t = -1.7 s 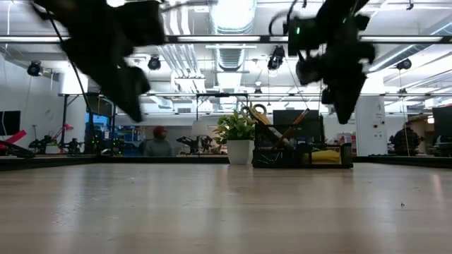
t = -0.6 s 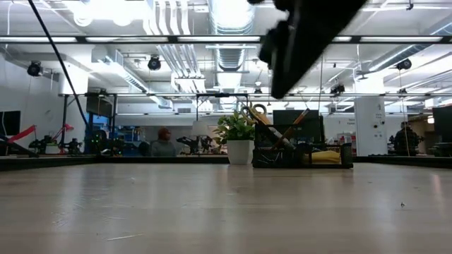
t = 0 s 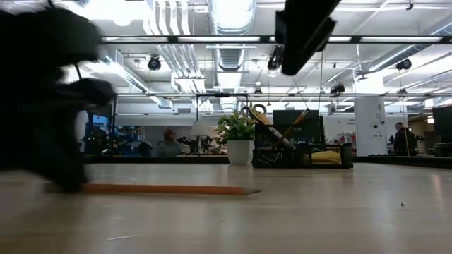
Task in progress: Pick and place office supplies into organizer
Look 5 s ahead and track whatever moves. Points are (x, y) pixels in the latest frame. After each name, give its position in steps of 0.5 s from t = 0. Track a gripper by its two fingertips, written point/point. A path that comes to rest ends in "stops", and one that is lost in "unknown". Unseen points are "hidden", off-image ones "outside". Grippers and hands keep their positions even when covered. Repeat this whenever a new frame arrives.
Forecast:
orange pencil: (153, 189) (159, 186) (165, 183) (172, 180) (172, 179) (151, 176) (152, 176) (196, 133) (240, 91) (260, 90) (264, 116)
robot's left gripper: (58, 249)/(57, 250) (131, 194)/(131, 194) (118, 129)/(108, 133) (82, 134)/(67, 136) (78, 141)/(62, 143) (71, 159)/(54, 165) (88, 195)/(76, 202) (116, 158)/(115, 158) (218, 52)/(218, 53) (230, 82)/(229, 82) (245, 114)/(244, 114)
robot's right gripper: (292, 56)/(288, 75) (319, 124)/(312, 126) (260, 151)/(259, 150) (245, 183)/(244, 181) (242, 185)/(242, 184) (227, 198)/(227, 198) (226, 197)/(227, 197) (278, 129)/(277, 129) (347, 39)/(346, 41) (345, 44)/(346, 46) (346, 44)/(346, 45)

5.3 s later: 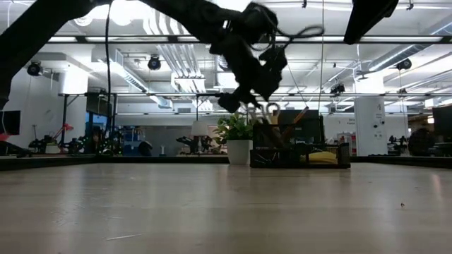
robot's left gripper: (264, 102)/(258, 107) (235, 85)/(229, 87) outside outside (121, 14)/(111, 0) (122, 33)/(113, 18) (107, 8)/outside outside stops
robot's right gripper: (346, 44)/(346, 46) (335, 40)/(335, 43) (370, 27)/(370, 28) (384, 1)/(383, 4) (379, 4)/(378, 7) (369, 32)/(368, 35) (361, 51)/(360, 53) (359, 56)/(358, 59) (359, 52)/(358, 54) (352, 60)/(352, 62) (370, 47)/(368, 50)

